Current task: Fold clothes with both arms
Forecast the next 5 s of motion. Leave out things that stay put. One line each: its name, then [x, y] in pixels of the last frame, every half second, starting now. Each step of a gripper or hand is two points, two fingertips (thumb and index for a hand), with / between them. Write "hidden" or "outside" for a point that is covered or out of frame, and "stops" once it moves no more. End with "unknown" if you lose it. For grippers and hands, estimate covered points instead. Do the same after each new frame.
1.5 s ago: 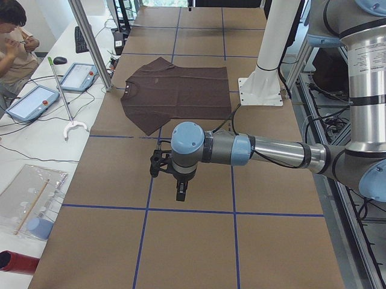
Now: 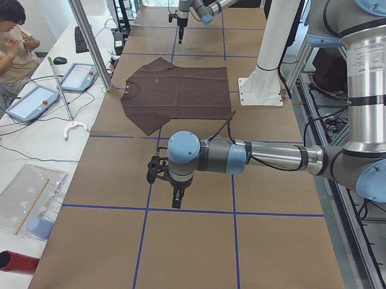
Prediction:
hand on the left: [16, 42]/[19, 42] [15, 41]/[19, 41] [15, 40]/[19, 41] [15, 41]/[19, 41] [15, 41]/[20, 42] [15, 41]/[20, 42] [16, 41]/[21, 42] [20, 43]/[25, 44] [24, 44]/[29, 46] stops
robot's left gripper: [177, 203]/[182, 181] [179, 200]/[183, 178] [178, 199]/[183, 177] [179, 200]/[184, 178] [180, 200]/[184, 178] [180, 200]/[184, 177] [180, 199]/[184, 177] [179, 196]/[184, 174] [177, 181]/[182, 159] [157, 162]/[164, 143] [144, 140]/[147, 123]
robot's right gripper: [180, 44]/[181, 40] [166, 57]/[168, 52] [161, 60]/[163, 56] [161, 60]/[163, 57] [161, 60]/[162, 57] [161, 59]/[161, 59] [158, 61]/[158, 61] [155, 69]/[155, 69] [155, 74]/[155, 74] [158, 74]/[161, 70] [173, 66]/[177, 62]

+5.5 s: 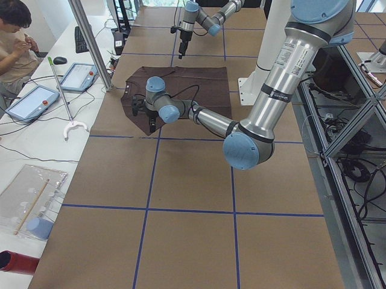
hand on the left: [26, 42]/[31, 45] [24, 42]/[30, 45] [25, 43]/[30, 46] [25, 42]/[30, 46] [23, 42]/[29, 45] [22, 41]/[26, 44] stops
robot's left gripper: [151, 132]/[151, 118] [149, 136]/[148, 124] [151, 136]/[150, 124] [151, 136]/[150, 126] [150, 136]/[150, 129] [149, 136]/[149, 131] [149, 127]/[149, 126] [149, 114]/[149, 114] [155, 107]/[155, 106] [155, 104]/[155, 103] [162, 101]/[159, 92]

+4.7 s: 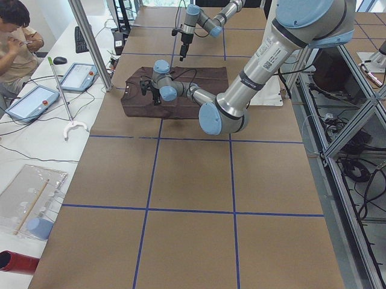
robot's left gripper: [156, 104]/[155, 100] [170, 96]/[167, 85] [188, 95]/[185, 83] [195, 94]/[192, 82] [195, 94]/[193, 82] [195, 94]/[192, 82] [195, 95]/[192, 83] [196, 95]/[193, 84] [212, 105]/[207, 94] [226, 114]/[220, 105] [233, 118]/[227, 110]
robot's right gripper: [182, 62]/[184, 59] [183, 63]/[186, 60] [199, 66]/[202, 63] [219, 70]/[222, 66] [226, 71]/[229, 66] [226, 71]/[228, 67] [226, 70]/[227, 68] [224, 67]/[224, 67] stops

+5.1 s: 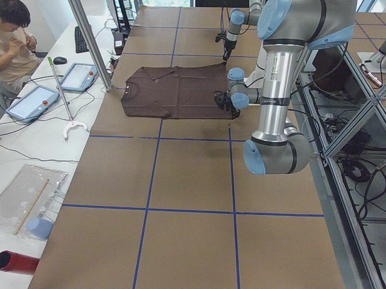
dark brown T-shirt: [177, 93] [177, 93] [177, 93] [178, 92] [181, 91] [184, 89] [180, 88] [173, 88] [168, 88] stops
robot's left gripper: [233, 119]/[228, 111] [233, 119]/[228, 113] [232, 120]/[230, 117] [232, 114]/[231, 114] [234, 104]/[234, 104] [236, 99]/[236, 99] [211, 95]/[211, 95] [183, 98]/[183, 97] [160, 97]/[160, 97] [148, 100]/[148, 99] [146, 106]/[146, 105]
robot's right gripper: [225, 65]/[225, 65] [225, 65]/[225, 65] [225, 65]/[225, 65] [225, 65]/[225, 65] [237, 60]/[237, 60] [231, 56]/[231, 56] [214, 54]/[214, 54] [190, 52]/[190, 52] [170, 57]/[171, 57] [165, 59]/[165, 58] [163, 57]/[163, 57]

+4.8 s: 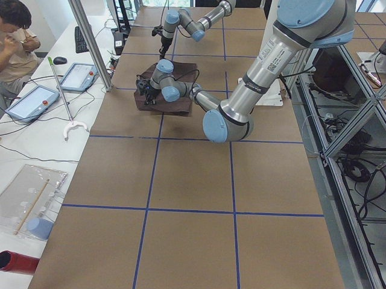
robot's left gripper: [146, 104]/[146, 104] [147, 107]/[146, 105] [148, 106]/[146, 100] [156, 103]/[154, 95] stops
robot's right gripper: [163, 58]/[163, 58] [163, 57]/[163, 57] [161, 58]/[164, 56] [176, 59]/[181, 55] [187, 63]/[192, 60] [190, 62]/[195, 59] [193, 65]/[198, 61] [195, 66]/[200, 63] [196, 67]/[200, 64] [197, 66]/[197, 66] [198, 63]/[198, 63]

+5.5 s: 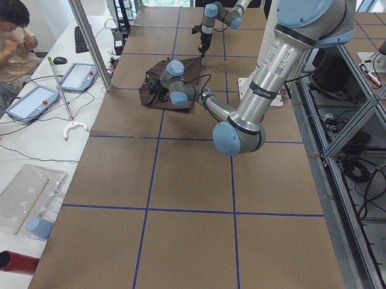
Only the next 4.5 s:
dark brown T-shirt: [171, 85] [186, 82] [201, 79] [213, 77] stops
hand on the left: [13, 40]/[18, 43] [14, 40]/[19, 43] [15, 41]/[20, 43] [16, 42]/[22, 44] [21, 45]/[27, 49] stops
hand on the right: [25, 39]/[24, 43] [26, 39]/[24, 43] [26, 39]/[24, 43] [26, 39]/[25, 44] [28, 40]/[29, 46] [29, 41]/[31, 48] [30, 42]/[33, 50] stops
robot's left gripper: [158, 101]/[155, 93] [164, 100]/[161, 92] [166, 100]/[163, 92] [173, 94]/[170, 86] [194, 92]/[190, 85] [204, 104]/[199, 97] [209, 106]/[205, 99] [212, 105]/[208, 99] [210, 102]/[210, 102] [206, 103]/[206, 103]
robot's right gripper: [204, 58]/[204, 58] [224, 57]/[224, 57] [245, 57]/[245, 57] [249, 58]/[251, 56] [225, 52]/[231, 49] [215, 54]/[222, 51] [214, 56]/[221, 52] stops

